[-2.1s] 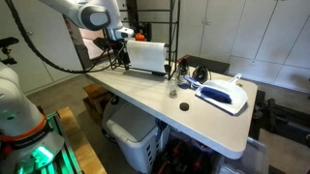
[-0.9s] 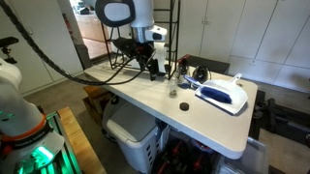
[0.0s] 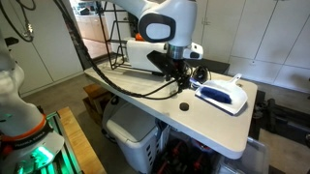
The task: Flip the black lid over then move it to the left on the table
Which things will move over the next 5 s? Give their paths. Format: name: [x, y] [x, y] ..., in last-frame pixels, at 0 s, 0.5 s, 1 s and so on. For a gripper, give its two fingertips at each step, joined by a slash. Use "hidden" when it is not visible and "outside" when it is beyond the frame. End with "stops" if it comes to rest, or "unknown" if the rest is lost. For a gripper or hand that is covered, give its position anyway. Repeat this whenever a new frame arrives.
gripper: [180, 92]/[168, 82] [182, 95]/[171, 84] [185, 102]/[174, 92] [186, 105]/[174, 94] [187, 105]/[176, 95] [188, 107]/[177, 97] [190, 108]/[179, 98] [191, 111]/[180, 101] [194, 110]/[182, 100] [193, 103]/[181, 94] [190, 101]/[178, 93]

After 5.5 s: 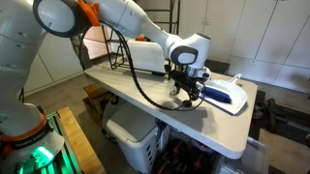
black round lid: [187, 103] [188, 104] [188, 104] [190, 105] [192, 107] [193, 108] [195, 110] [197, 110] [199, 109] [201, 108] [203, 109]
gripper: [189, 104]/[178, 95] [191, 105]/[180, 96] [191, 105]/[184, 99] [193, 108]/[185, 101] [195, 112]/[187, 104] [195, 114]/[187, 106] [195, 117]/[188, 107] [196, 117]/[190, 108] [196, 113]/[193, 109] [205, 117]/[197, 108] [220, 109]/[207, 101]

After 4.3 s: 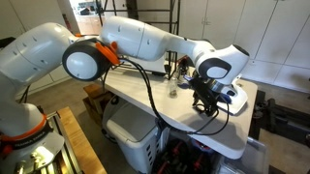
black round lid: [200, 108] [202, 109] [204, 110] [205, 110] [206, 111] [203, 108] [197, 102] [188, 96] [163, 90] [150, 86] [149, 86]
gripper: [200, 115]/[194, 107] [214, 114]/[204, 106] [219, 107]/[205, 100] [213, 113]/[200, 105] [211, 116]/[201, 109] [208, 114]/[201, 109] [200, 108]/[192, 103] [194, 98]/[184, 96] [168, 93]/[158, 93] [153, 86]/[144, 87] [153, 86]/[144, 86]

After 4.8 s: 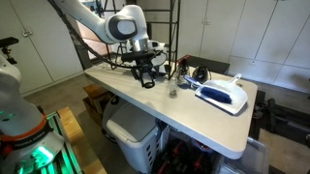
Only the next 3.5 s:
black round lid: [149, 85] [148, 87] [149, 88] [152, 88] [154, 90] stops
gripper: [154, 86]/[144, 87] [152, 88]/[144, 88] [153, 89]/[145, 88] [155, 90]/[149, 88] [158, 92]/[150, 90] [157, 90]/[145, 88] [153, 91]/[140, 87] [153, 78]/[140, 73]

